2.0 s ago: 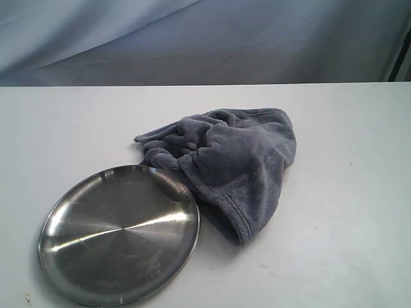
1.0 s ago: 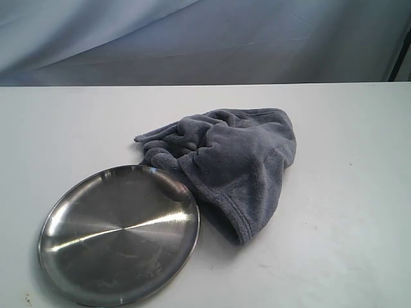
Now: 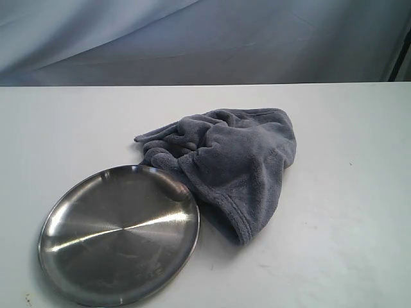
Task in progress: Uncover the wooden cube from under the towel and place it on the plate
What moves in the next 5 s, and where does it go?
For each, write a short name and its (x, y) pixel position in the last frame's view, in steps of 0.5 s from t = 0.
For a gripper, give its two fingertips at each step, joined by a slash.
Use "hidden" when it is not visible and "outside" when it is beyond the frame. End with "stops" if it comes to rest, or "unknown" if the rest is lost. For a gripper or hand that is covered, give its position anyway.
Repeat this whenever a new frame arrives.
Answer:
robot's left gripper: outside (10, 87)/(10, 87) (121, 157)/(121, 157) (198, 143)/(198, 143) (262, 124)/(262, 124) (188, 82)/(188, 82) (157, 113)/(157, 113) (147, 148)/(147, 148) (212, 201)/(212, 201) (219, 204)/(244, 230) (205, 210)/(254, 231)

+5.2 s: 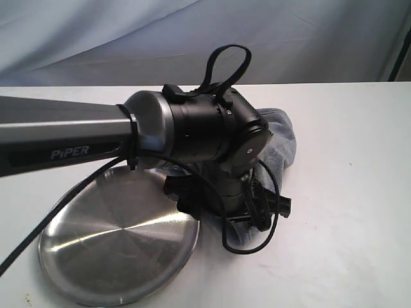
grey towel: (228, 164) (228, 164) (228, 164) (227, 163) (226, 163) (228, 160) (222, 147) (215, 133) (210, 141) (206, 155) (211, 160)
robot's left gripper: (204, 219)/(254, 229) (227, 210)/(277, 213) (241, 226)/(287, 223) (265, 222)/(266, 222) (266, 209)/(267, 209) (260, 119)/(261, 119) (231, 47)/(232, 48) (180, 19)/(181, 19) (120, 43)/(122, 44) (108, 97)/(130, 113) (96, 91)/(135, 117)

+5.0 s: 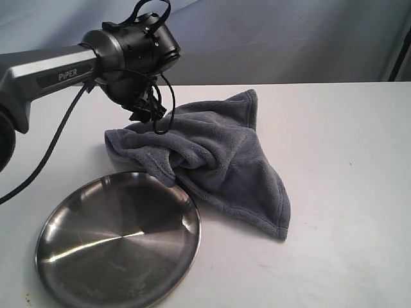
grey towel: (211, 160) (211, 160) (211, 160) (211, 160) (211, 160) (211, 160) (211, 160) (206, 156) (196, 146) (189, 137) (183, 134)
robot's left gripper: (96, 91)/(135, 117) (110, 78)/(137, 95) (159, 99)/(160, 99) (245, 159)/(245, 160) (252, 202)/(271, 230) (248, 221)/(263, 251) (252, 235)/(252, 237) (254, 231)/(254, 232) (245, 162)/(245, 163) (213, 83)/(214, 84) (158, 60)/(159, 60)

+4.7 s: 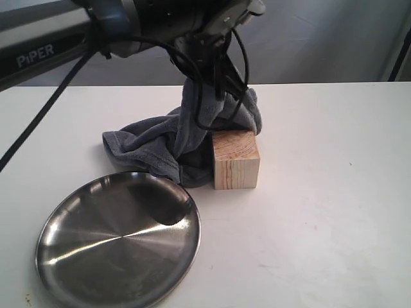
grey towel: (186, 133) (181, 135) (175, 137) (175, 138) (175, 138) (175, 138) (175, 138) (175, 138) (175, 138) (175, 138) (182, 128)
robot's left gripper: (194, 74)/(195, 75) (139, 67)/(140, 67) (132, 123)/(132, 124) (116, 129)/(147, 141) (106, 122)/(146, 140) (111, 74)/(156, 88) (153, 89)/(199, 101) (141, 136)/(183, 154) (156, 130)/(196, 147) (155, 145)/(184, 158) (165, 124)/(175, 128)

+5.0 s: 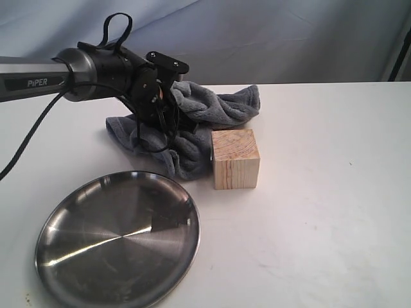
robot's left gripper: (165, 124)/(175, 128) (163, 120)/(172, 125) (151, 118)/(174, 131) (139, 100)/(173, 117) (148, 75)/(185, 87) (155, 93)/(192, 100) (156, 93)/(192, 99) (152, 90)/(199, 98) (142, 73)/(190, 88) (156, 110)/(202, 123) (152, 116)/(197, 131)

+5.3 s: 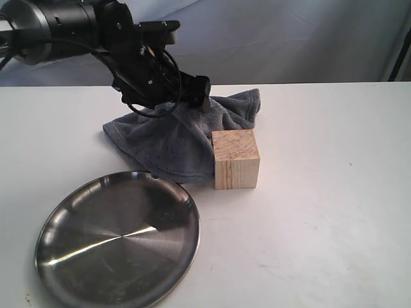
robot's left gripper: (160, 106)/(209, 109) (167, 103)/(213, 102) (173, 37)/(220, 55) (237, 97)/(261, 145) (236, 131)/(248, 181) (245, 121)/(254, 168) (227, 125)/(235, 167) (231, 143)/(236, 185) (237, 150)/(237, 193) (240, 151)/(240, 187) (235, 148)/(247, 181)

